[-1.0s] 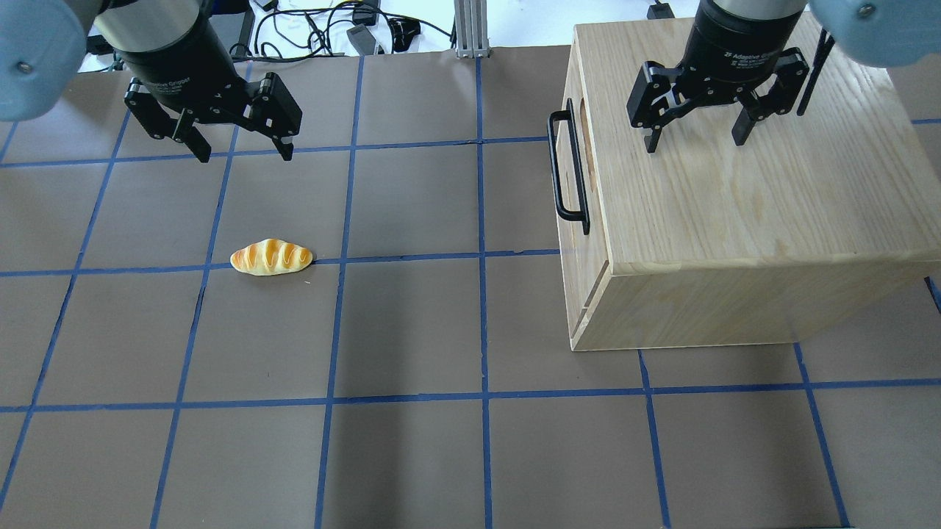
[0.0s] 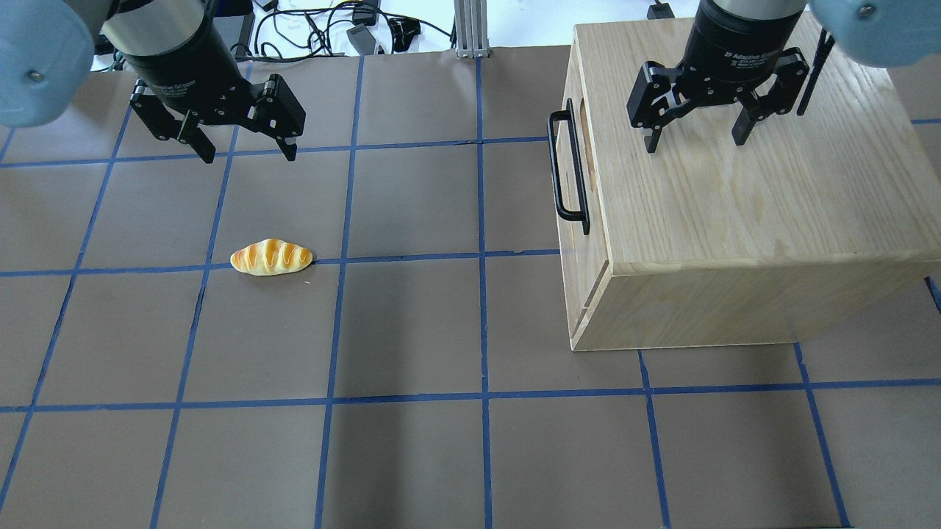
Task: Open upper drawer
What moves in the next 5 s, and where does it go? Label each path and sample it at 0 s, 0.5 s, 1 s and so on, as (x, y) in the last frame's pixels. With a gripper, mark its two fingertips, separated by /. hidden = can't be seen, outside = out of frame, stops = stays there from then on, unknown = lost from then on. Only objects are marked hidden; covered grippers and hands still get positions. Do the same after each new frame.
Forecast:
wooden upper drawer with black handle: (672, 172) (672, 172) (672, 172) (672, 172) (672, 172) (672, 172) (672, 172) (672, 172) (657, 172) (634, 173) (587, 175)
robot's left gripper: (215, 156)/(291, 154) (215, 155)/(291, 153) (279, 150)/(347, 134) (403, 156)/(464, 133) (476, 179)/(535, 155) (498, 185)/(559, 162) (500, 188)/(561, 166) (497, 187)/(558, 169) (482, 182)/(544, 170) (440, 169)/(499, 158) (406, 166)/(464, 153)

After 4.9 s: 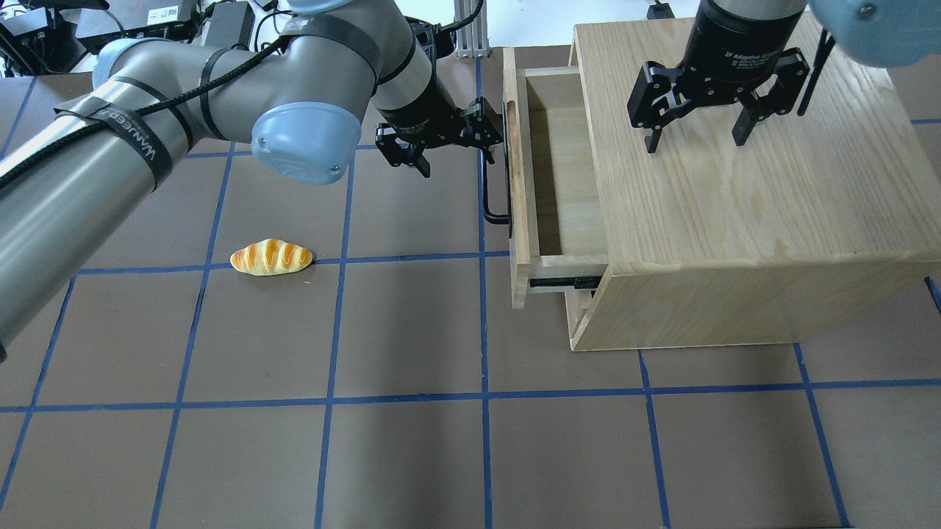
wooden upper drawer with black handle: (603, 175) (539, 177) (507, 178) stops
robot's left gripper: (417, 168)/(475, 156) (363, 160)/(419, 146) (337, 164)/(394, 147) (273, 167)/(336, 149) (181, 164)/(258, 156) (171, 163)/(251, 156) stops

